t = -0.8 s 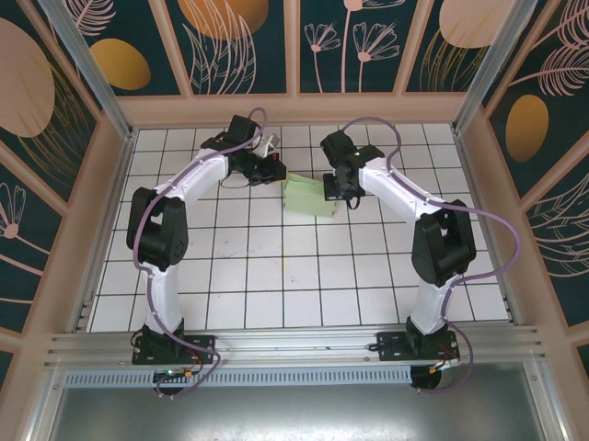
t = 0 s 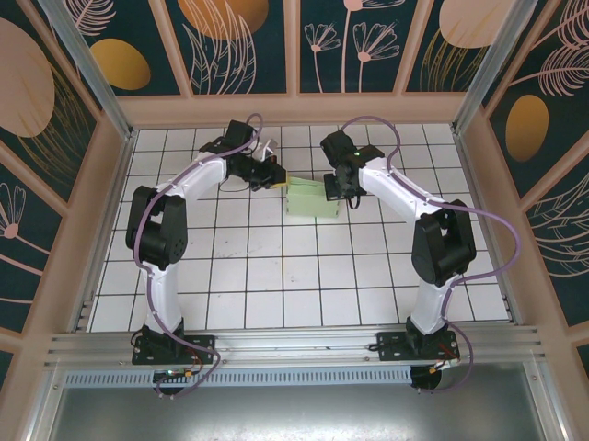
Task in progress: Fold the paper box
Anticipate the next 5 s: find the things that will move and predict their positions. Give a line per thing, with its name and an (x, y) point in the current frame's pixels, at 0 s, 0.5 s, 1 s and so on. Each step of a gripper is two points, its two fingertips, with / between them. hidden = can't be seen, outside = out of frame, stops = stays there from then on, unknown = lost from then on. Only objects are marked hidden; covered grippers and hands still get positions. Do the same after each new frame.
robot's left gripper: (288, 183)/(288, 183) (284, 190)/(284, 190) (282, 191)/(282, 191) (275, 197)/(285, 197) (272, 179)/(289, 176) (274, 190)/(285, 186) (275, 192)/(285, 188) (279, 192)/(287, 189) (284, 189)/(288, 187) (281, 189)/(289, 186) (269, 158)/(292, 164)
robot's right gripper: (340, 194)/(340, 194) (338, 193)/(338, 193) (337, 195)/(337, 195) (336, 195)/(336, 195) (336, 195)/(336, 195) (336, 195)/(336, 195) (327, 193)/(342, 192) (329, 173)/(344, 178) (335, 181)/(337, 182) (333, 179)/(338, 181) (334, 170)/(357, 177)

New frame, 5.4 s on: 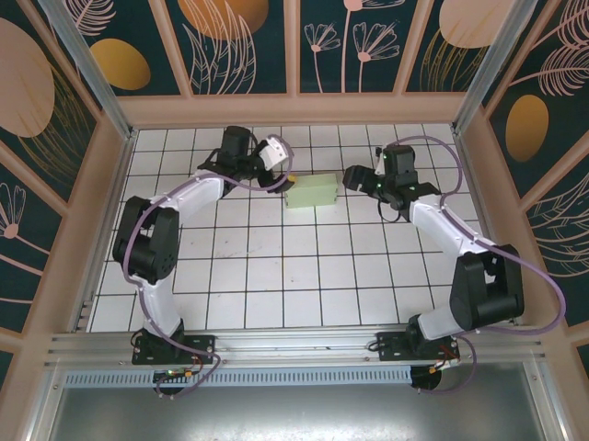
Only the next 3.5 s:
light green paper box: (311, 190) (311, 191) (311, 194) (310, 199) (308, 205) stops
robot's left gripper: (283, 154)/(294, 178) (292, 172)/(293, 193) (291, 183)/(291, 194) (288, 194)/(287, 213) (278, 183)/(291, 214) (202, 182)/(236, 190) (170, 200)/(203, 199) (157, 201)/(190, 197)
robot's right gripper: (349, 177)/(372, 184) (352, 179)/(376, 186) (352, 181)/(376, 187) (353, 181)/(376, 188) (353, 182)/(376, 188) (393, 181)/(423, 191) (415, 204)/(444, 215) (396, 200)/(426, 204)

